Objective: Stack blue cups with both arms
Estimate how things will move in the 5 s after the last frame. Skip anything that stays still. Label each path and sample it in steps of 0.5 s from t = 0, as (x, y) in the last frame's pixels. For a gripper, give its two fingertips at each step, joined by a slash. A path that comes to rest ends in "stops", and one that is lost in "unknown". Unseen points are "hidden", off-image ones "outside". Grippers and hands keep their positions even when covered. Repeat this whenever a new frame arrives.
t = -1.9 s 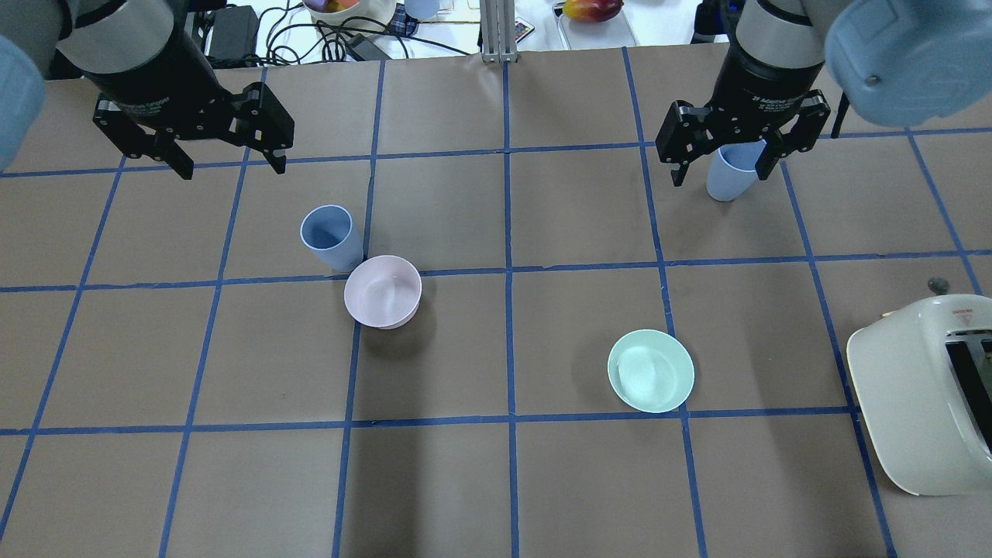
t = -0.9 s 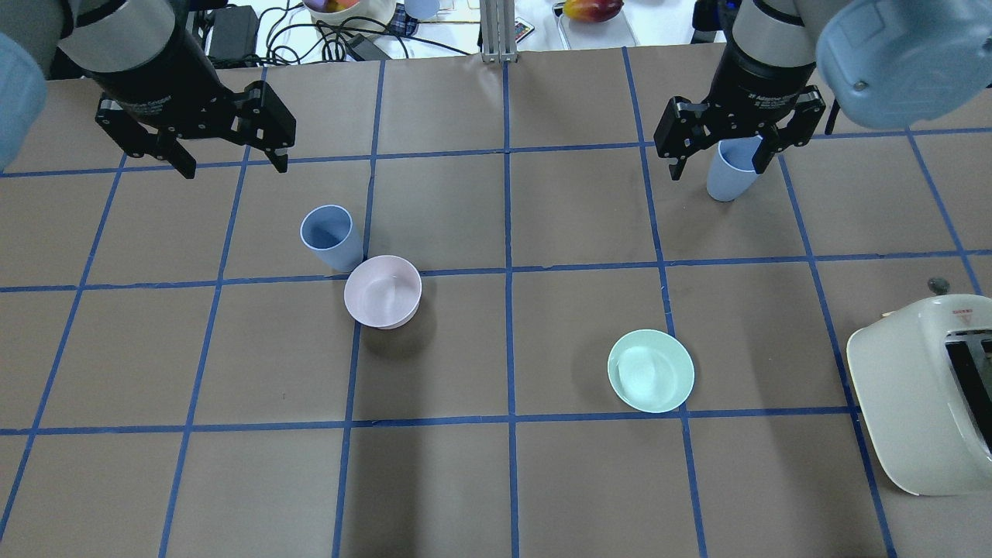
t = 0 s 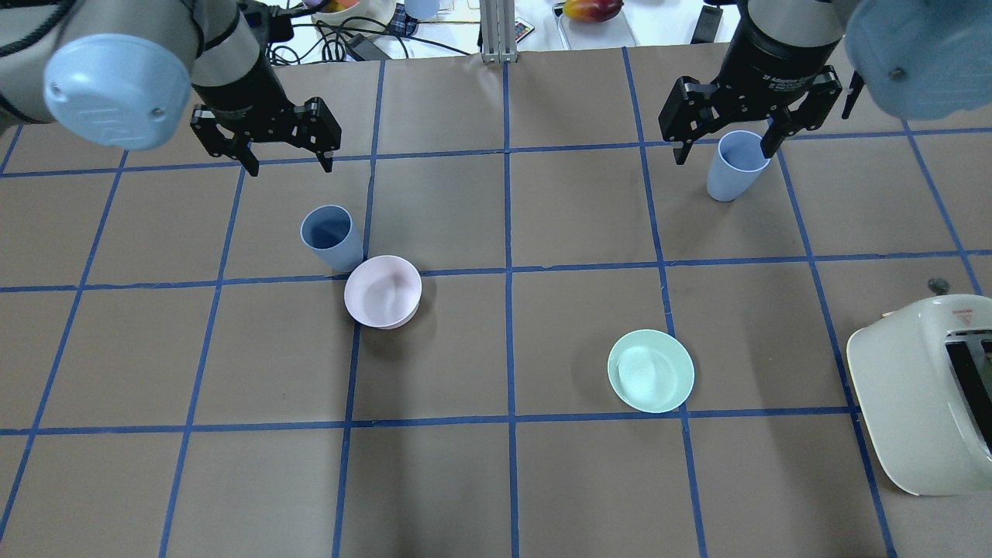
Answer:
blue cup: (332, 237) (332, 237) (332, 237) (347, 213) (362, 188) (385, 170) (459, 185) (502, 195) stops
blue cup: (736, 166) (736, 166) (736, 166) (736, 166) (736, 166) (736, 166) (736, 166) (736, 166) (736, 164) (731, 145) (659, 113)
robot's left gripper: (258, 170)/(326, 166) (307, 206)/(363, 202) (327, 227)/(374, 224) (349, 221)/(353, 221) (374, 162)/(376, 161) (454, 152)/(457, 151) (506, 173)/(509, 172) (522, 184)/(525, 183) (506, 176)/(535, 169) (440, 144)/(504, 126) (337, 204)/(420, 188)
robot's right gripper: (680, 158)/(760, 153) (683, 161)/(764, 156) (710, 144)/(789, 141) (783, 126)/(853, 117) (783, 123)/(848, 111) (763, 143)/(820, 134) (753, 149)/(808, 142) (735, 160)/(787, 157) (745, 167)/(767, 166) (757, 148)/(760, 148) (690, 112)/(693, 112)

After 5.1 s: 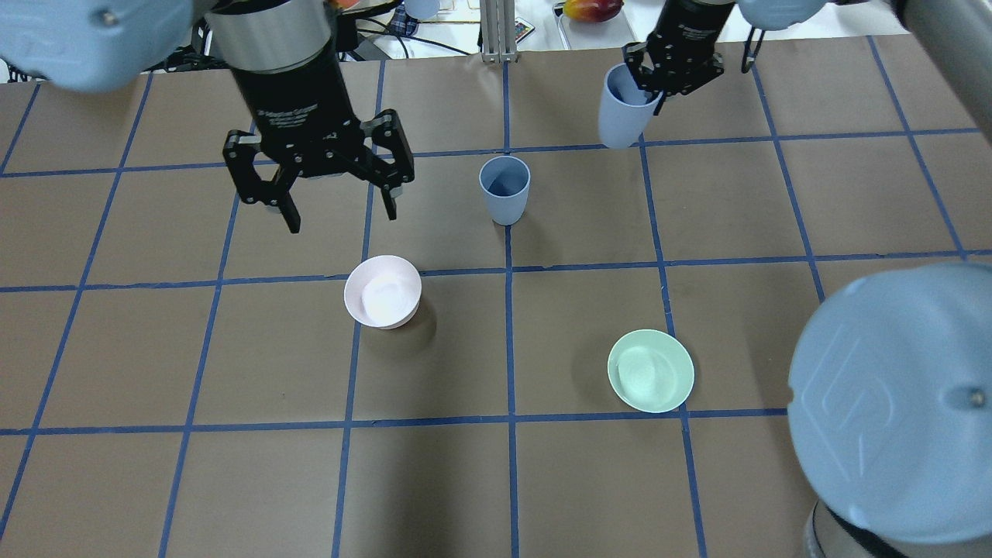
blue cup: (626, 105) (529, 127) (508, 136) (502, 143) (502, 148) (503, 151) (506, 153) (505, 167) stops
robot's left gripper: (303, 223)/(390, 211) (238, 212)/(322, 213) (226, 204)/(309, 203) (216, 208)/(299, 205) stops
robot's right gripper: (651, 111)/(654, 111) (546, 134)/(549, 135) (530, 144)/(533, 145) (527, 147)/(530, 148) (527, 153)/(530, 153) (528, 155)/(530, 156) (519, 143)/(548, 148) (519, 121)/(579, 131) (590, 90)/(663, 94) (637, 101)/(718, 99) (652, 141)/(733, 136)

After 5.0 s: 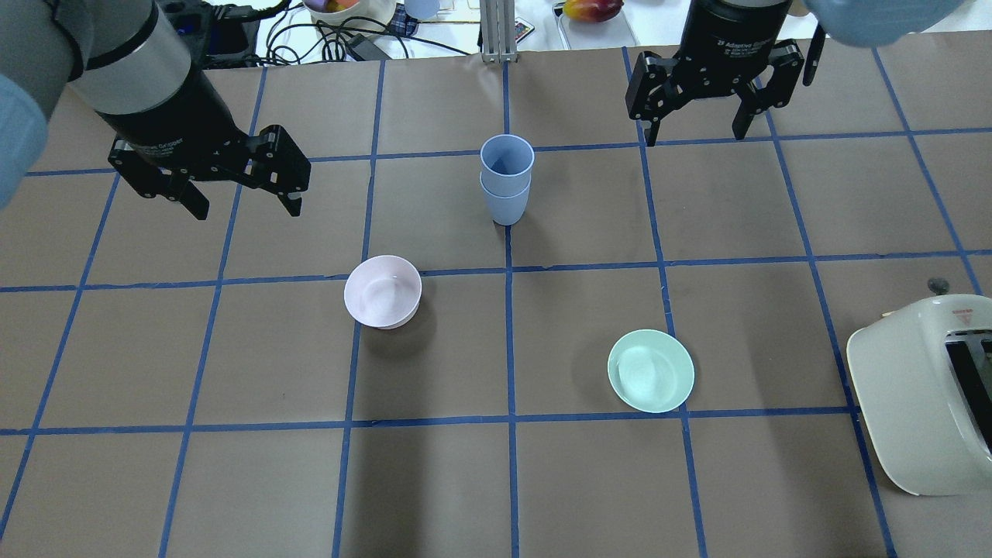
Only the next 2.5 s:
robot's right gripper: (652, 141)/(733, 136) (657, 152)/(737, 145) (667, 147)/(749, 141) (687, 164)/(774, 159) stops

